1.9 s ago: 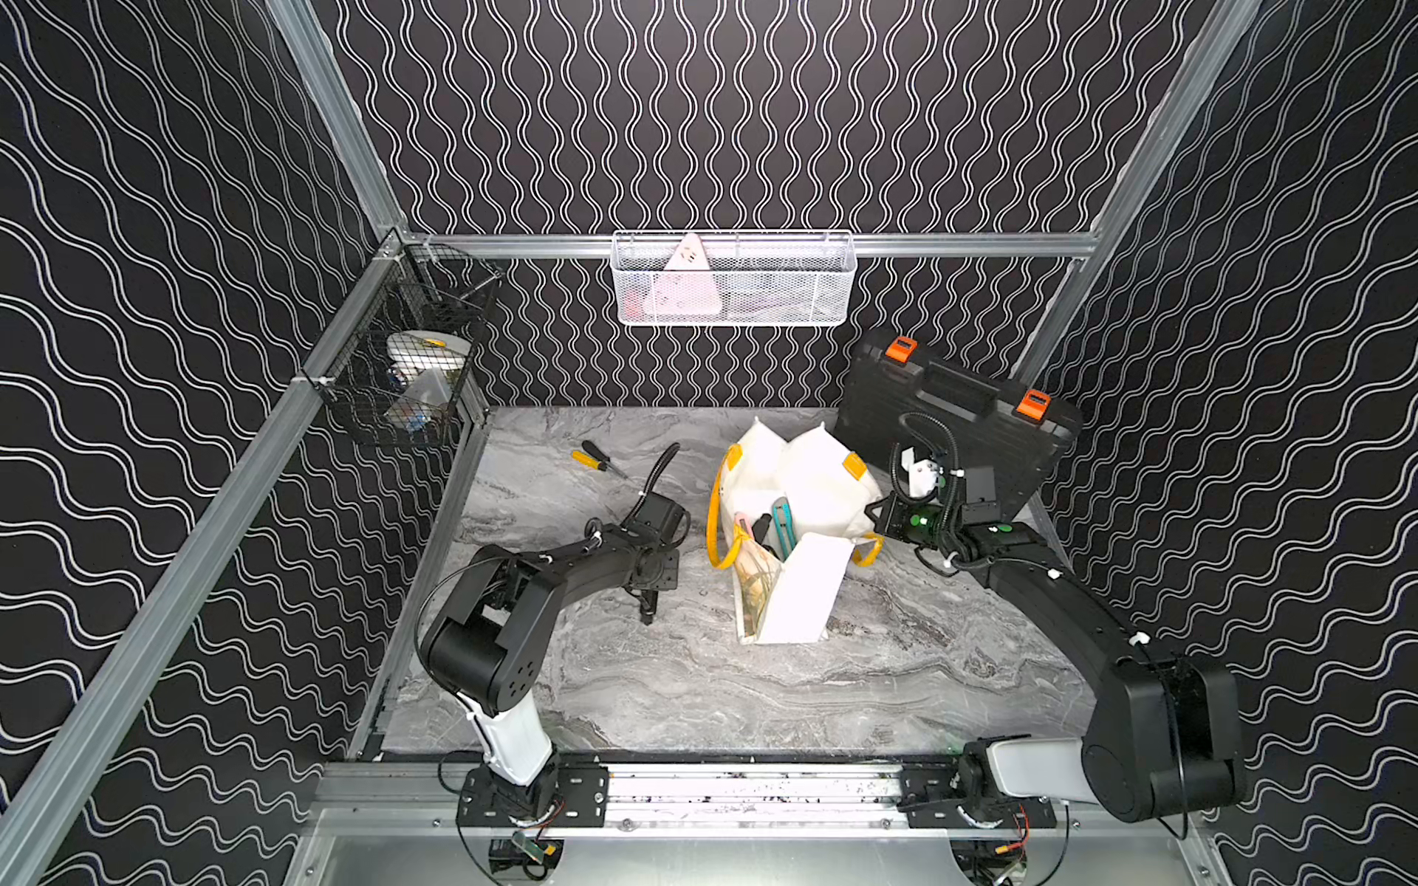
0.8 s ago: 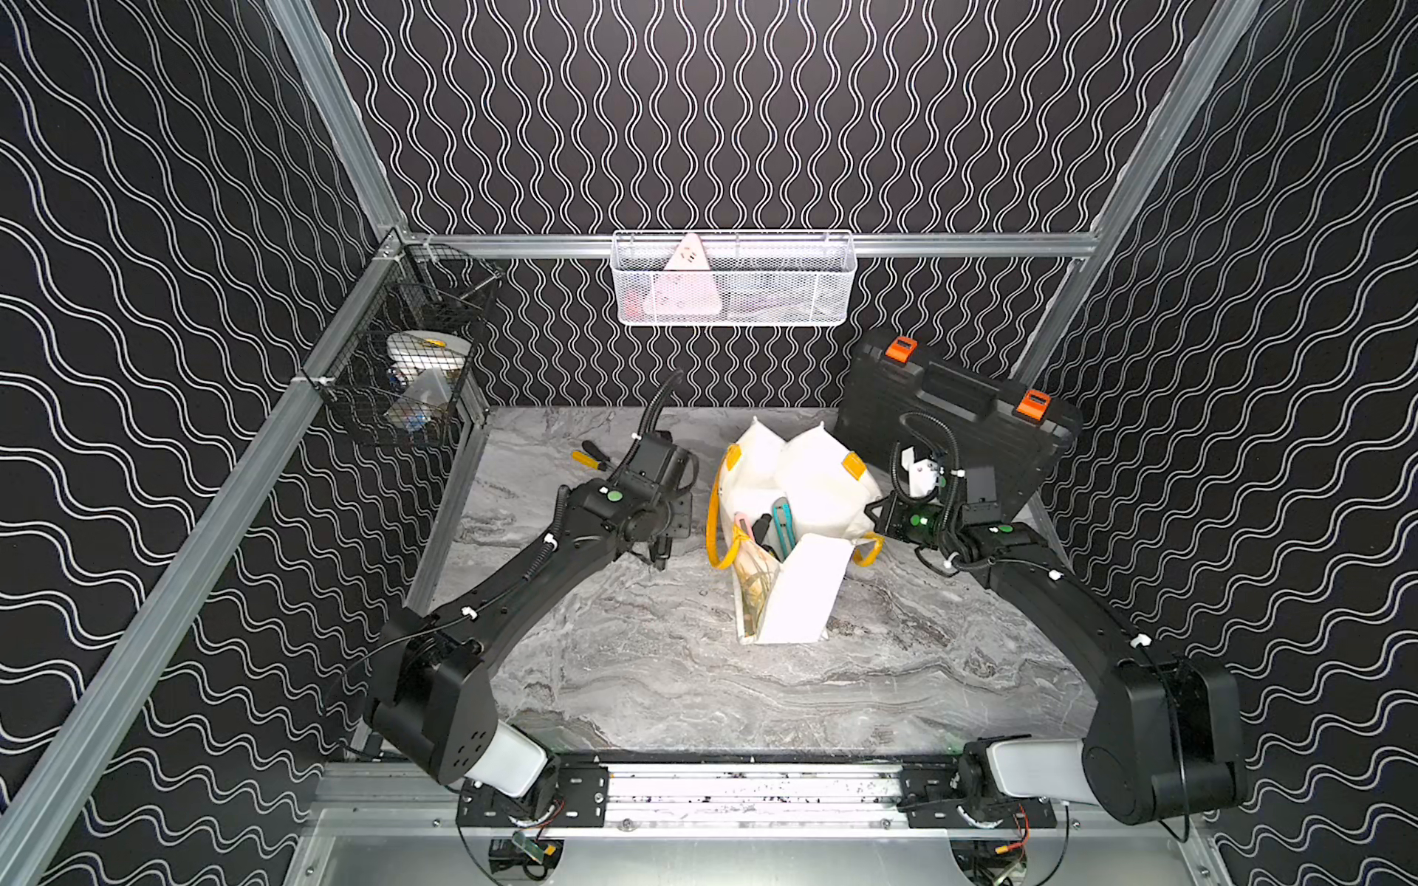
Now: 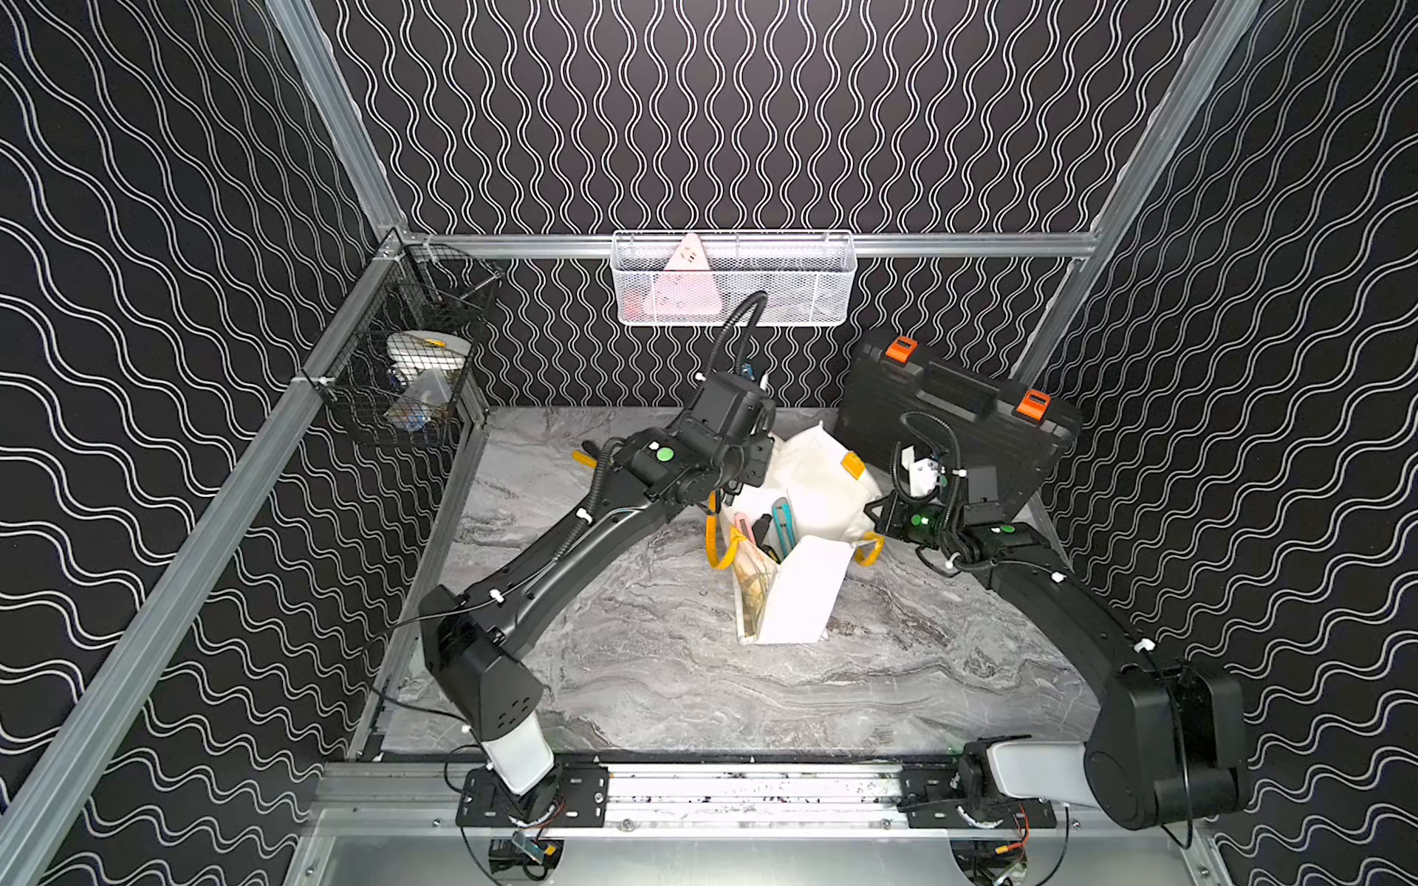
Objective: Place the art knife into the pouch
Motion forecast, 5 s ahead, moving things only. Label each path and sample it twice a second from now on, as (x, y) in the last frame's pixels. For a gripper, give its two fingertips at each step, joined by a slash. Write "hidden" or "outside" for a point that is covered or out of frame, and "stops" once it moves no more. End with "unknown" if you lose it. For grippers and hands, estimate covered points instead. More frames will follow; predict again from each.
black art knife: (740, 481) (771, 496) (784, 518) hidden hidden hidden hidden hidden hidden hidden hidden
robot's left gripper: (742, 435)/(760, 440) (785, 454)/(801, 461) (806, 479)/(820, 488) (809, 495)/(821, 504) (803, 512)/(814, 521) (792, 535)/(804, 544) (782, 550)/(793, 560) (766, 553)/(778, 562) (758, 549)/(773, 562) (746, 544)/(774, 567) (753, 536)/(786, 562)

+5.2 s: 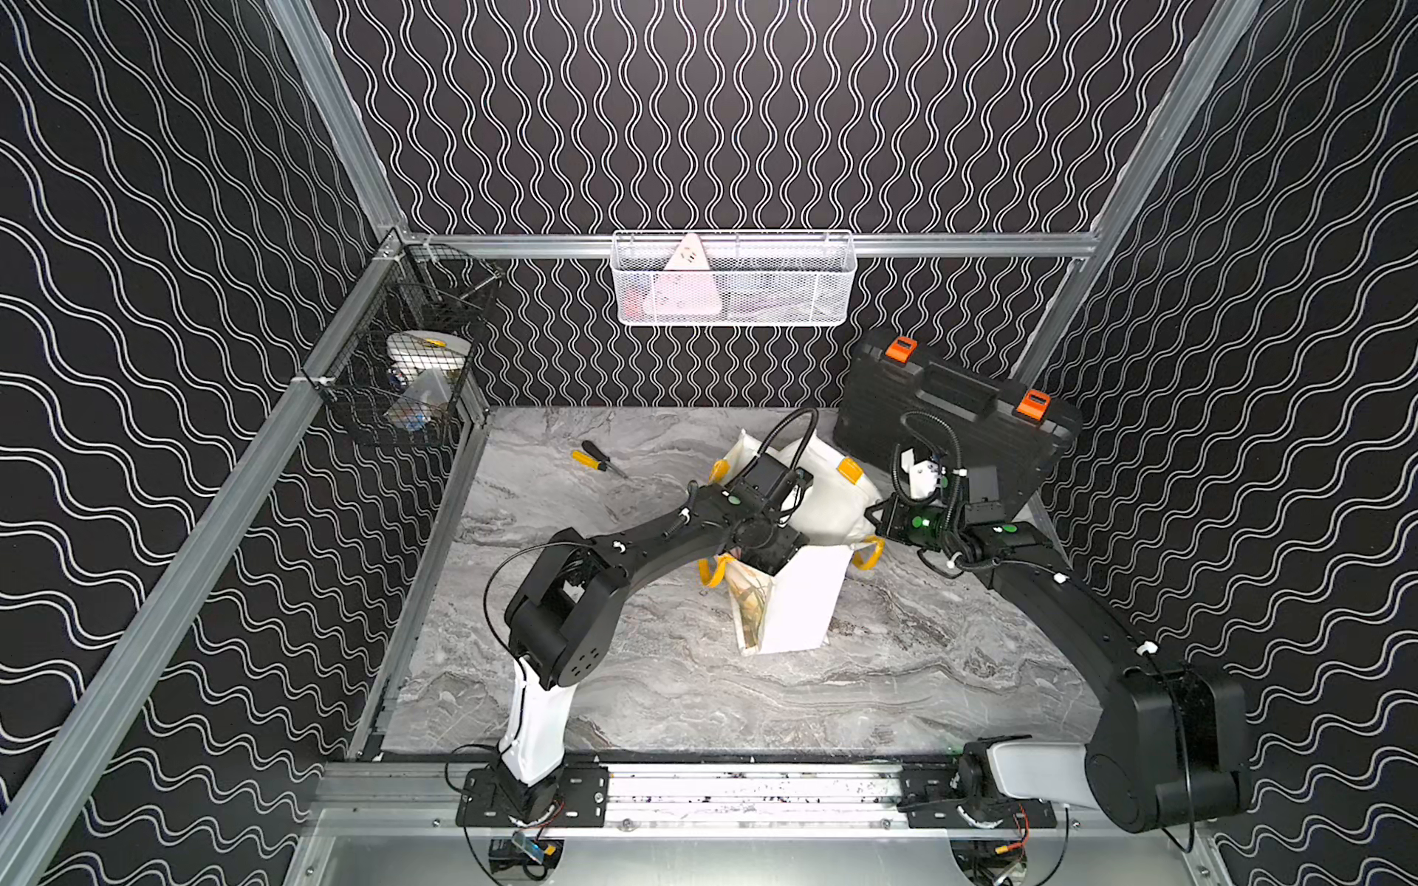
robot's left gripper: (766, 524)/(799, 549) (782, 487)/(819, 513) (776, 443)/(818, 470) (660, 449)/(712, 463) (611, 501)/(661, 499) (650, 526)/(694, 525) (689, 517)/(733, 519) (714, 518)/(758, 523) (728, 514)/(772, 520) stops
robot's right gripper: (862, 514)/(863, 514) (861, 514)/(861, 514) (860, 513)/(861, 513) (859, 513)/(860, 513) (853, 509)/(853, 509) (837, 503)/(847, 505) (816, 494)/(832, 497) (798, 498)/(820, 500) (779, 499)/(802, 498) (767, 502)/(791, 499) (775, 504)/(783, 502)

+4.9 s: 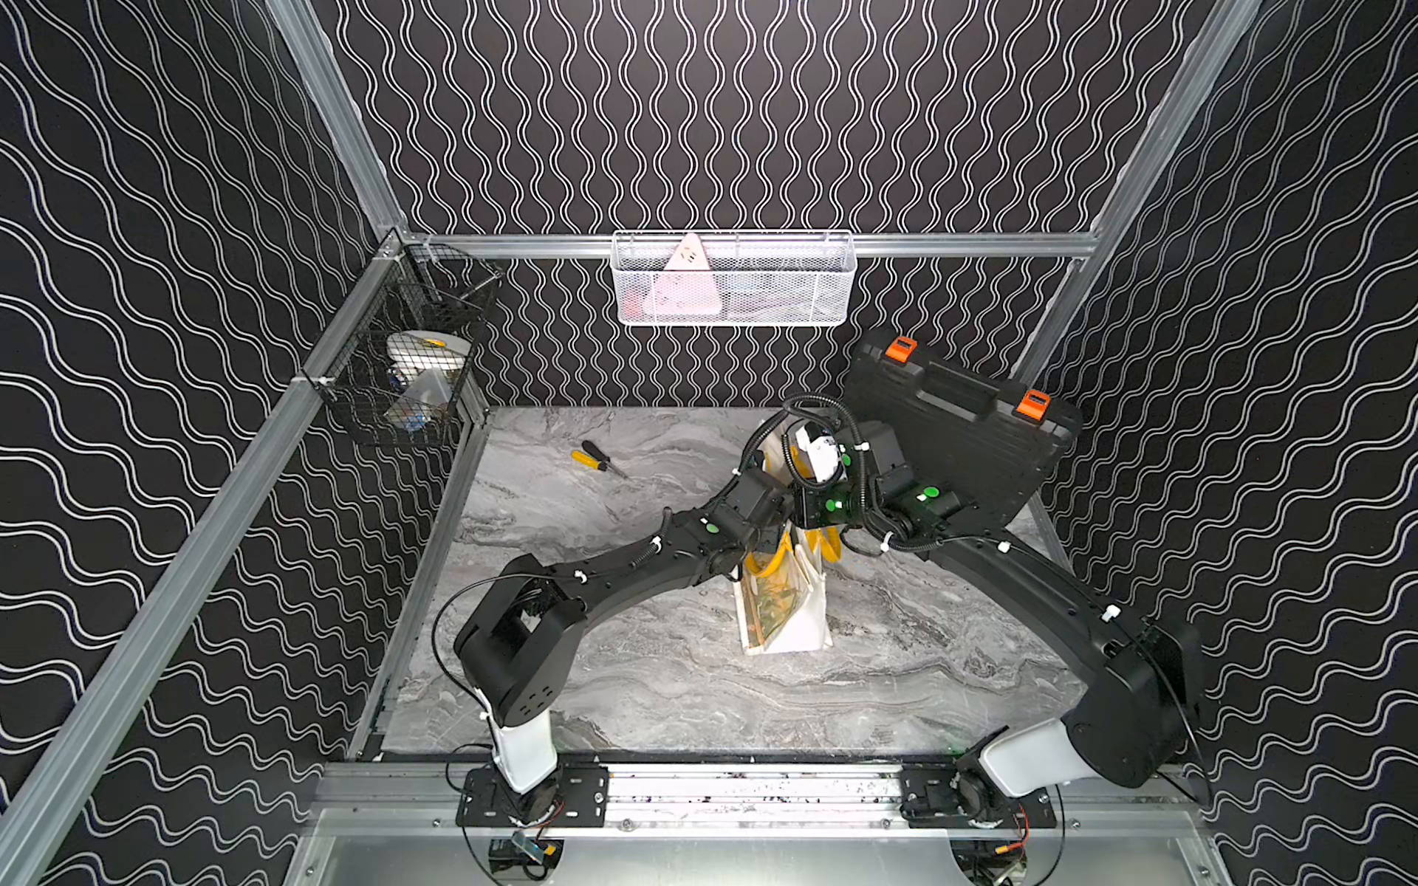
robot's left gripper: (737, 510)/(781, 516) (731, 507)/(777, 513) (656, 496)/(707, 500) (603, 528)/(653, 530) (589, 529)/(640, 532) (591, 531)/(641, 534) (594, 531)/(644, 535) (592, 532)/(642, 535) (590, 531)/(641, 534) (577, 537)/(628, 540) (561, 545)/(611, 545)
robot's right gripper: (771, 503)/(785, 501) (783, 500)/(784, 500) (783, 494)/(784, 494) (773, 499)/(789, 496) (776, 491)/(801, 488) (758, 495)/(785, 491) (768, 496)/(776, 495) (778, 493)/(786, 492) (769, 480)/(817, 475) (872, 488)/(930, 498) (911, 533)/(968, 546)

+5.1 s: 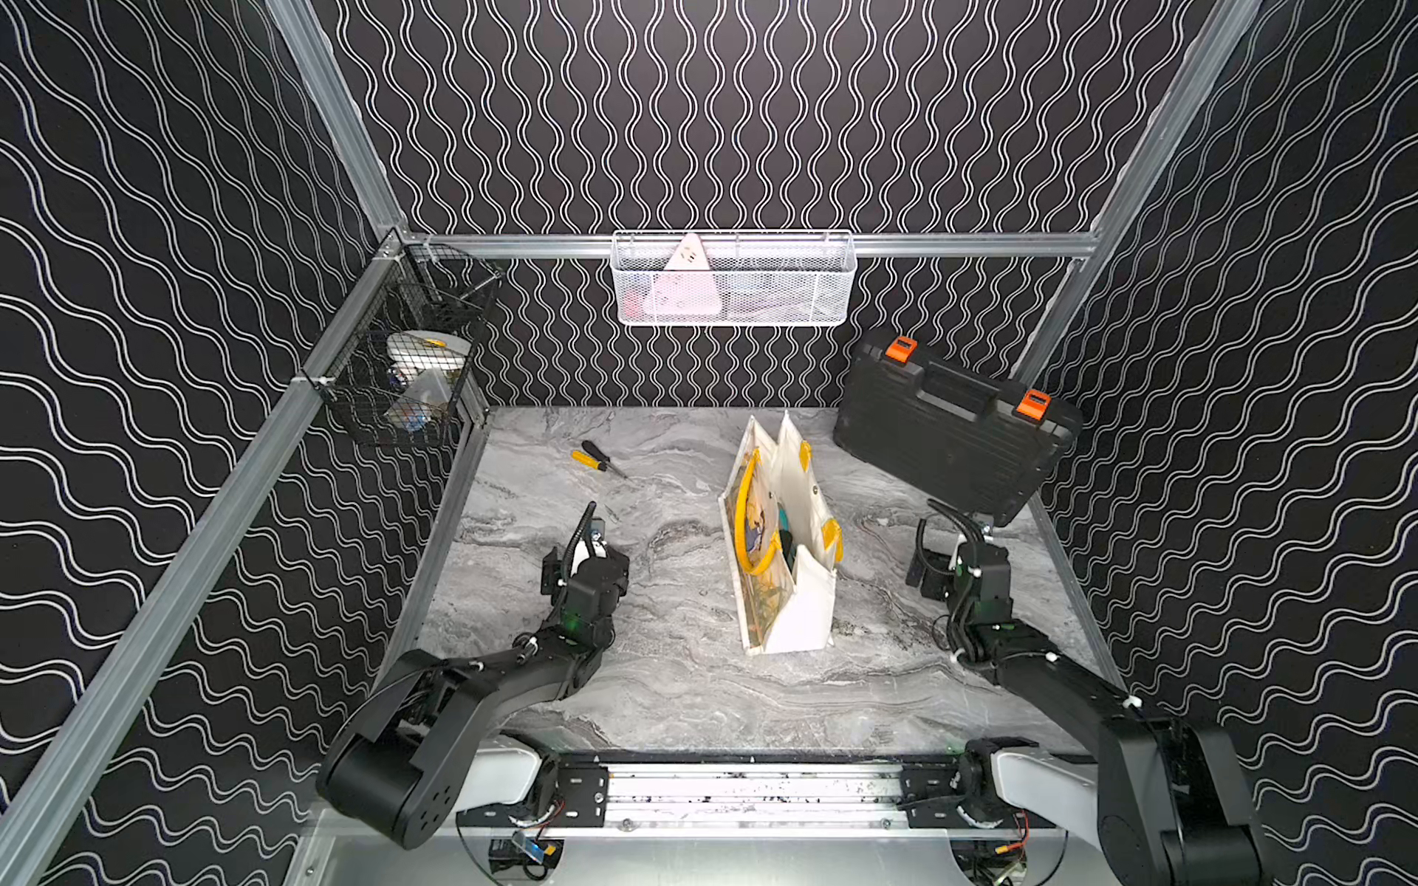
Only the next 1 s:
robot's right gripper: (915, 552)/(970, 565) (907, 538)/(959, 550) (905, 526)/(957, 537)

